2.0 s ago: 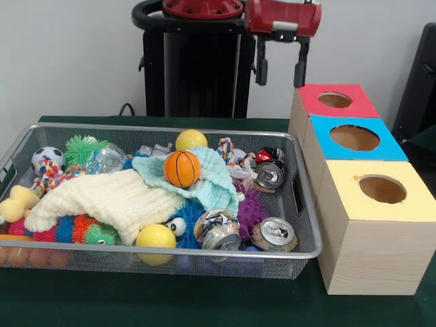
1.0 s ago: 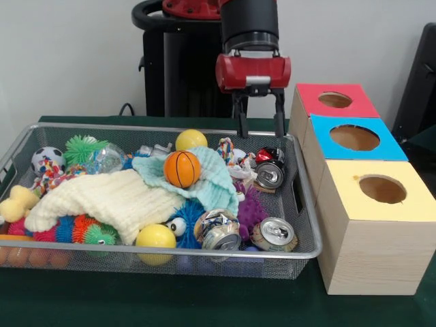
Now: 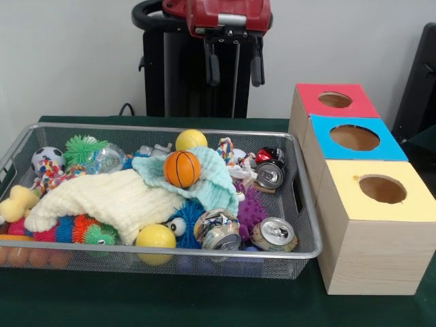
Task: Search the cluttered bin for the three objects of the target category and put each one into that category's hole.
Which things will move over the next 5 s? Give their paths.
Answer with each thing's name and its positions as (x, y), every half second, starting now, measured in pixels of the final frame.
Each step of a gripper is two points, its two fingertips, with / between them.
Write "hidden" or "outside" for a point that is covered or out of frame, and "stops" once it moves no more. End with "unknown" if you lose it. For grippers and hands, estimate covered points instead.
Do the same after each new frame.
gripper: (251, 80)/(219, 78) (249, 97)/(219, 95) (239, 124)/(210, 122) (226, 138)/(198, 137) (219, 141)/(192, 139) (215, 151)/(189, 150) (199, 165)/(174, 165) (175, 165)/(151, 164) (169, 166)/(144, 165) (154, 185)/(129, 184) (137, 214)/(112, 217)

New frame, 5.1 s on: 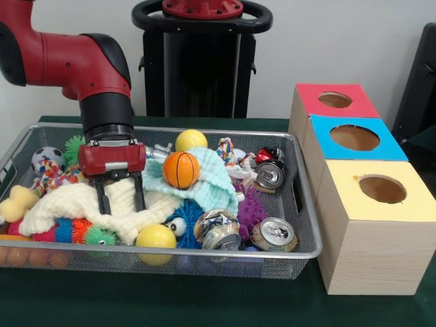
gripper: (137, 214)/(111, 217) (131, 222)/(115, 224) (129, 227)/(129, 227) (139, 224)/(139, 224) (149, 211)/(149, 211) (149, 204)/(149, 204) (170, 202)/(141, 204) (171, 203)/(142, 204) (163, 211)/(135, 212) (159, 219)/(132, 220) (144, 222)/(144, 222)

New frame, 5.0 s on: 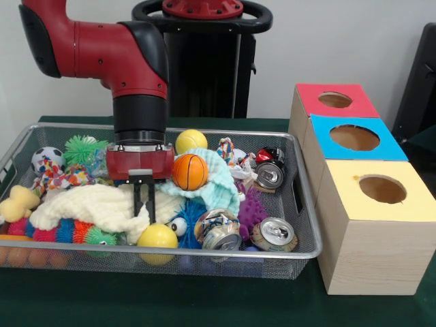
cream cloth: (109, 211) (109, 208) (113, 196) (123, 185) (147, 195) (158, 180) (199, 136) (258, 115) (272, 121) (259, 144) (255, 162)
gripper: (144, 222)/(144, 222) (144, 221)/(144, 221) (144, 186)/(144, 186) (160, 154)/(160, 154) (174, 151)/(174, 151) (174, 135)/(174, 135) (203, 73)/(203, 73) (273, 56)/(273, 56) (285, 65)/(285, 65) (259, 92)/(259, 92) (249, 116)/(249, 116)

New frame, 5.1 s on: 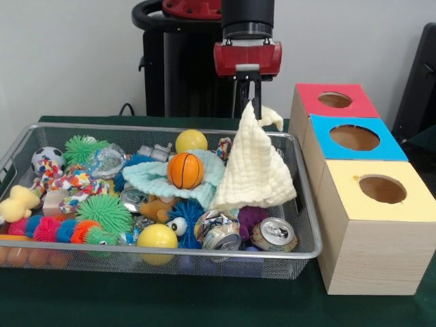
cream cloth: (254, 166) (259, 174) (263, 181) stops
gripper: (250, 119)/(250, 119) (253, 125)/(250, 125) (262, 127)/(238, 127) (257, 127)/(232, 127) (218, 123)/(193, 123) (193, 130)/(166, 130) (192, 144)/(163, 144) (186, 153)/(157, 153) (176, 160)/(146, 160) (184, 177)/(154, 178) (196, 211)/(167, 212)

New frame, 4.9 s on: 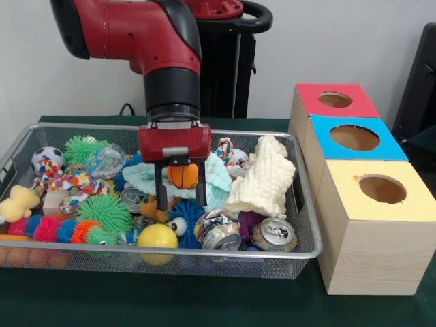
cream cloth: (263, 181) (270, 182) stops
gripper: (195, 200)/(166, 202) (193, 222)/(165, 224) (177, 218)/(148, 219) (144, 206)/(113, 205) (158, 206)/(127, 205) (158, 210)/(127, 209) (134, 214)/(105, 213) (150, 217)/(122, 216) (169, 218)/(140, 217) (159, 221)/(131, 220) (158, 216)/(132, 214)

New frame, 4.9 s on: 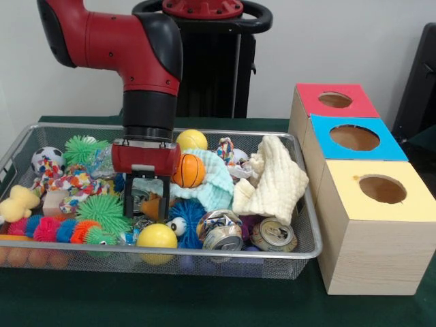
light teal cloth: (189, 179) (191, 175) (186, 169) (185, 169) (184, 166) (181, 161) (177, 170) (175, 178) stops
small orange basketball: (187, 171) (193, 157) (195, 146) (196, 147) (199, 147) (209, 145) (229, 150) (247, 158) (255, 177) (260, 178) (260, 178)
brown plush toy: (158, 205) (163, 188) (167, 170) (169, 166) (168, 159) (153, 130) (150, 99) (177, 81) (220, 75) (252, 69) (259, 69)
gripper: (157, 217)/(131, 216) (165, 197)/(140, 194) (169, 172)/(148, 169) (161, 164)/(161, 164) (159, 159)/(159, 159) (142, 123)/(142, 123) (129, 85)/(129, 85) (158, 65)/(158, 65) (208, 59)/(208, 59) (244, 53)/(244, 53) (252, 55)/(252, 55)

